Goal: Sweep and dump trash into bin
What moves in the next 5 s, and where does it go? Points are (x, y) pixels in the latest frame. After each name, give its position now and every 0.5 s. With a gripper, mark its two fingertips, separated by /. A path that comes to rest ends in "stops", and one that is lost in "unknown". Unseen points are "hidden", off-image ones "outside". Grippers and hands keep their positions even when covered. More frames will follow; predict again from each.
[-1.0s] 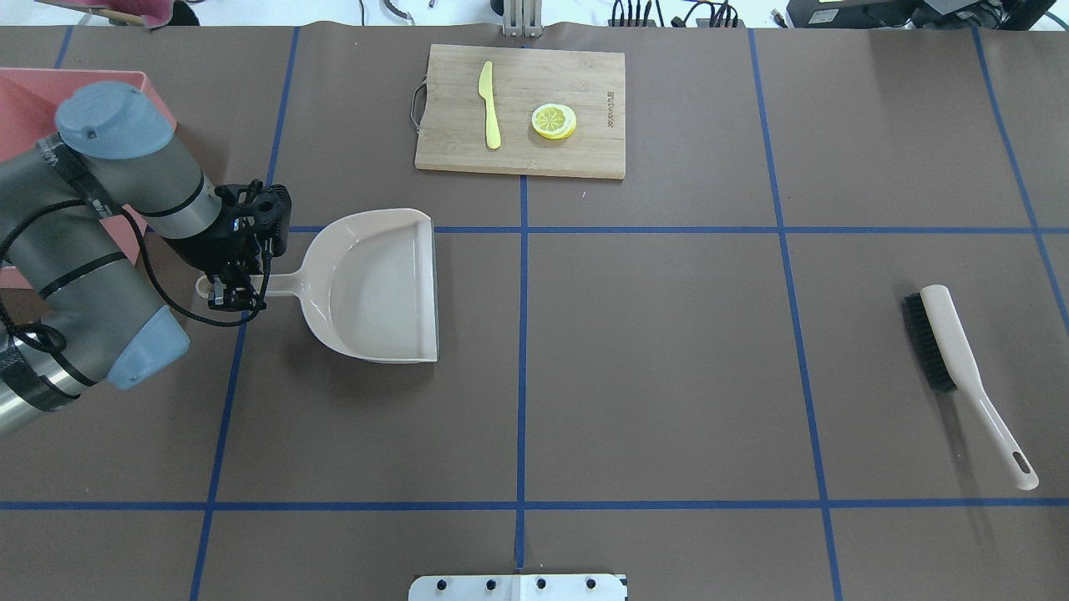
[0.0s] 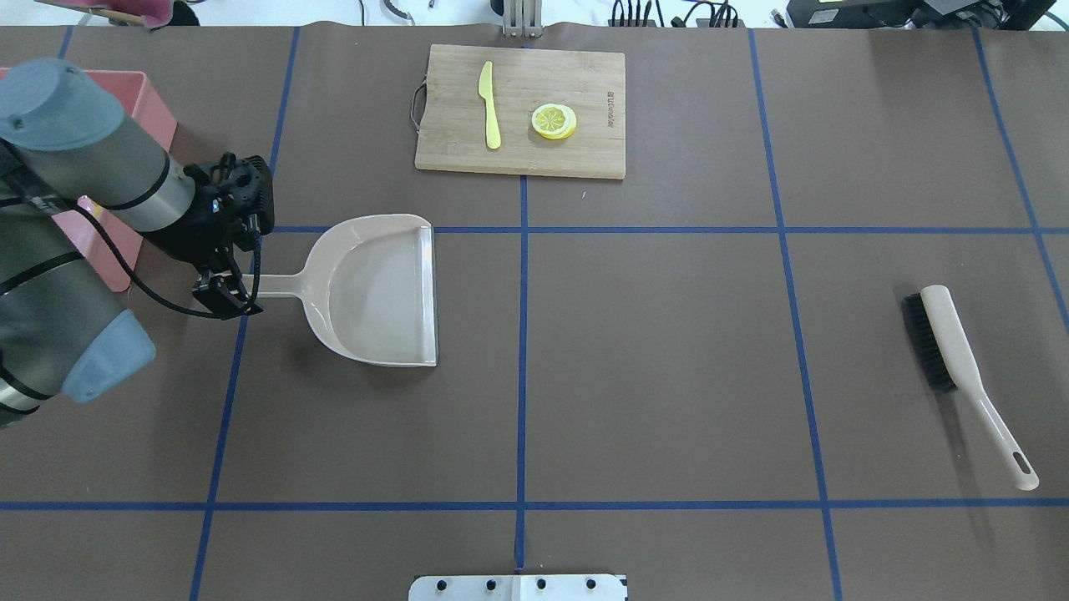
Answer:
robot's left gripper: (251, 252)/(256, 309) (104, 197)/(147, 240) outside outside outside outside outside outside stops

